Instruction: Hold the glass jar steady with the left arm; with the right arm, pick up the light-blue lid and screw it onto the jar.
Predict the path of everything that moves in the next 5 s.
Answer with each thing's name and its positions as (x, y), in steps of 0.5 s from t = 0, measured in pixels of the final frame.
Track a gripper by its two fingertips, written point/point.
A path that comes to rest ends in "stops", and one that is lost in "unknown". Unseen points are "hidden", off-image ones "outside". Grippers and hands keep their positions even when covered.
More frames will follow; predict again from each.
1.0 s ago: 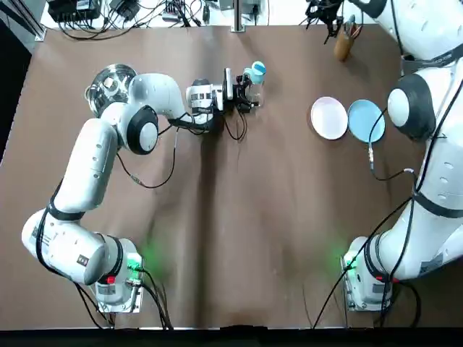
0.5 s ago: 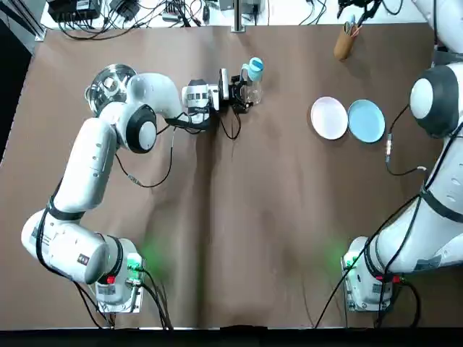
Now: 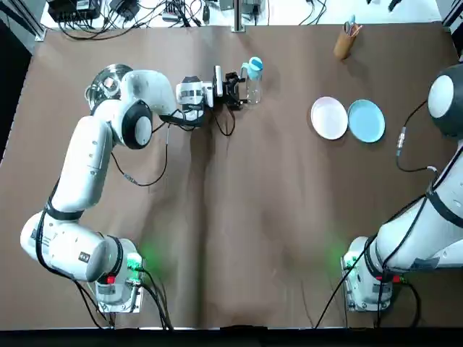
left gripper: (245, 80)/(247, 101) (235, 75)/(238, 96) (228, 69)/(231, 88) (223, 56)/(226, 69) (218, 43)/(221, 50) (214, 34)/(217, 38) (212, 25)/(211, 33) (209, 17)/(203, 36) (205, 21)/(197, 44) (188, 46)/(174, 58) (166, 49)/(145, 52)

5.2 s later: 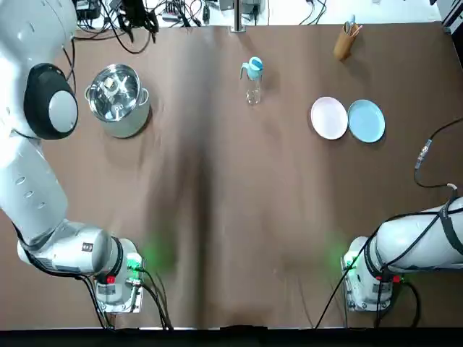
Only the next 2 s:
left gripper: (155, 42)/(132, 42) (143, 22)/(118, 21) (140, 18)/(115, 17) (133, 10)/(108, 9) outside

